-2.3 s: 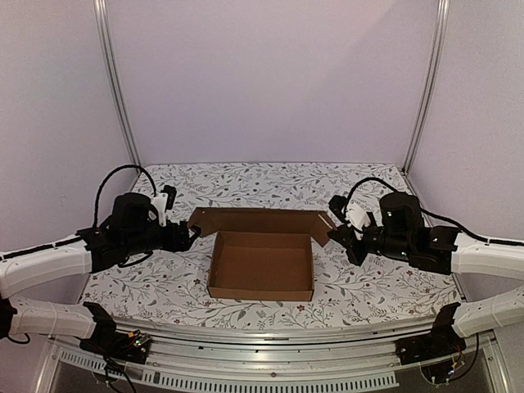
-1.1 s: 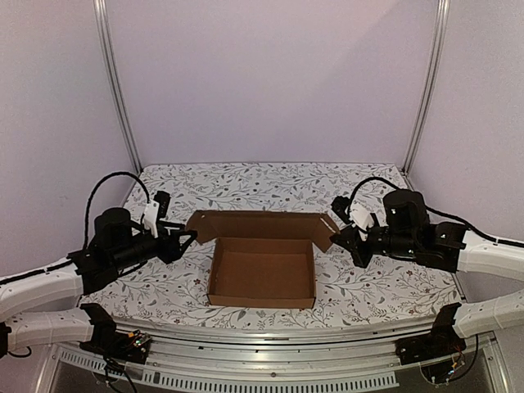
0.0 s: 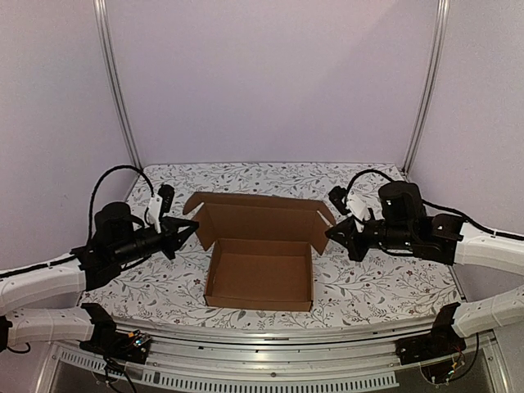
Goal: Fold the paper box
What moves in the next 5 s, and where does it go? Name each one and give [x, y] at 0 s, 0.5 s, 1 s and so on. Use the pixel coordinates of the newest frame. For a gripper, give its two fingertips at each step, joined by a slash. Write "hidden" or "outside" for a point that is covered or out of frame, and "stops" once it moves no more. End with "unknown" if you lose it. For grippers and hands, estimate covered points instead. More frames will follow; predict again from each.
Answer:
brown cardboard box: [259, 250] [255, 245] [256, 242] [255, 242] [256, 243] [259, 243] [258, 245] [260, 252] [263, 260] [266, 265] [266, 263]
robot's left gripper: [198, 224]/[198, 225] [201, 219]/[201, 219] [202, 221]/[203, 221] [196, 220]/[197, 220] [202, 219]/[202, 219] [207, 221]/[207, 221] [203, 226]/[204, 226] [209, 238]/[210, 238] [210, 257]/[211, 257] [211, 265]/[211, 265] [212, 266]/[213, 267]
robot's right gripper: [326, 234]/[326, 233] [312, 230]/[312, 230] [308, 225]/[309, 225] [308, 225]/[309, 225] [308, 224]/[308, 224] [308, 224]/[309, 224] [312, 225]/[312, 225] [312, 235]/[313, 235] [308, 259]/[319, 256] [319, 260]/[347, 252] [301, 215]/[339, 200]

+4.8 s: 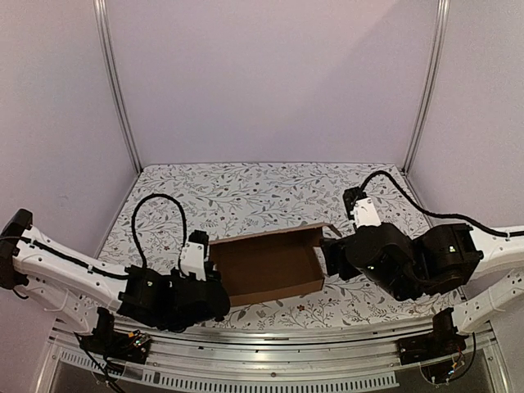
brown cardboard box: [266, 265] [266, 261] [262, 259] [263, 259] [263, 264] [263, 267] [263, 267] [263, 267] [263, 267] [269, 274] [272, 277]
robot's left gripper: [211, 266]/[212, 266] [212, 272]/[215, 273] [206, 277]/[220, 282] [215, 289]/[232, 298] [215, 262]/[232, 272] [203, 250]/[225, 257] [200, 253]/[223, 257] [202, 257]/[222, 256] [208, 261]/[225, 256] stops
robot's right gripper: [320, 242]/[354, 231] [272, 205]/[308, 190] [255, 222]/[285, 207] [260, 250]/[287, 237] [262, 262]/[287, 251] [268, 265]/[296, 252] [296, 249]/[329, 236] [304, 252]/[331, 249] [302, 249]/[314, 252] [308, 247]/[309, 247] [314, 248]/[314, 248]

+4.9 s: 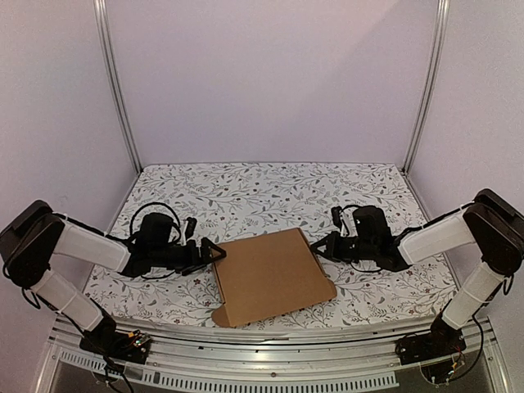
brown cardboard box: [272, 278] [273, 276] [274, 276] [275, 277] [275, 277] [270, 264] [264, 250] [254, 262] [244, 279] [237, 291] [232, 295]
robot's left gripper: [206, 263]/[225, 253] [215, 270]/[227, 255] [227, 268]/[233, 250] [228, 271]/[232, 259] [228, 268]/[232, 256] [225, 259]/[230, 247] [215, 244]/[218, 228] [207, 249]/[206, 232] [204, 260]/[201, 244] [201, 264]/[196, 249] [198, 265]/[192, 250]
robot's right gripper: [313, 248]/[314, 248] [315, 248]/[315, 248] [317, 249]/[317, 249] [318, 249]/[318, 249] [327, 251]/[335, 252] [332, 231]/[346, 227] [331, 251]/[344, 232] [337, 272]/[343, 222] [333, 296]/[327, 253] [315, 298]/[306, 264] [303, 298]/[294, 268]

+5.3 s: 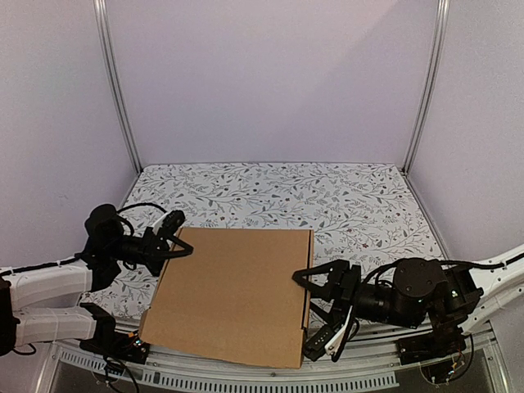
brown cardboard box: [231, 297] [236, 292] [248, 278] [258, 263] [262, 250] [259, 254] [256, 258] stops
robot's left gripper: [198, 265]/[192, 251] [199, 265]/[192, 247] [195, 249]/[194, 231] [176, 236]/[186, 228] [167, 226]/[179, 221] [177, 224]/[193, 222] [182, 216]/[195, 216] [186, 222]/[192, 223] [191, 227]/[195, 227] [196, 232]/[200, 233] [192, 231]/[197, 232]
robot's right gripper: [300, 295]/[293, 275] [300, 294]/[294, 275] [309, 293]/[309, 266] [317, 290]/[323, 260] [312, 286]/[320, 259] [303, 293]/[308, 269] stops

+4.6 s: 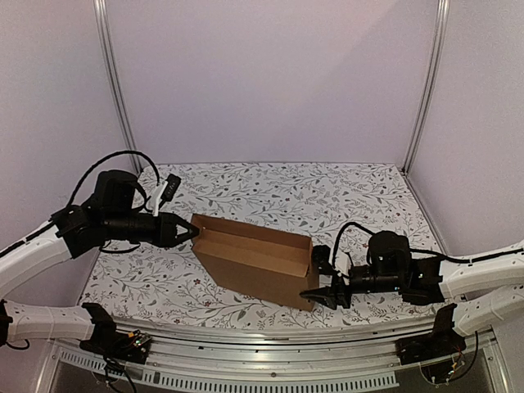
robot's left gripper: [195, 231]/[199, 232] [193, 231]/[198, 232] [195, 233]/[198, 234] [195, 233]/[196, 233] [196, 235]/[196, 235] [198, 236]/[199, 237] [200, 237]/[200, 237] stops
robot's right gripper: [301, 293]/[306, 270] [302, 294]/[307, 271] [302, 294]/[307, 271] [302, 294]/[307, 271] [302, 293]/[308, 271] [303, 293]/[309, 271] [307, 285]/[321, 251] [325, 274]/[341, 243] [332, 257]/[332, 257] [323, 262]/[323, 262] [317, 259]/[317, 259]

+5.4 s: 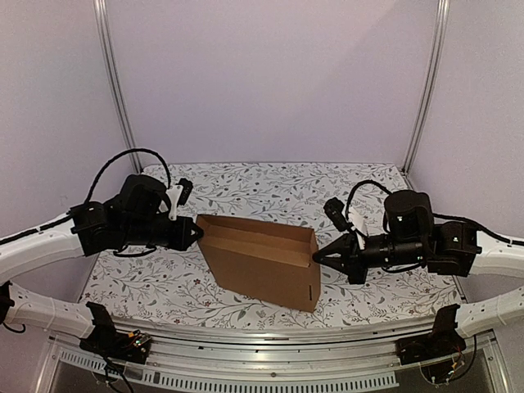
brown cardboard box: [260, 262] [259, 261] [259, 260] [262, 260] [264, 260] [272, 258] [271, 255] [271, 254] stops
robot's left gripper: [202, 235]/[203, 235] [203, 233]/[205, 234] [204, 231]/[206, 231] [204, 231]/[206, 231] [207, 233]/[210, 233] [213, 236]/[215, 236] stops
robot's right gripper: [314, 257]/[314, 257] [313, 258]/[313, 258] [312, 257]/[312, 256] [312, 250]/[313, 249] [320, 258]/[326, 253] [336, 244]/[345, 235] [329, 247]/[340, 240] [326, 239]/[332, 236] [329, 242]/[332, 241] [330, 240]/[330, 239] [326, 238]/[326, 238]

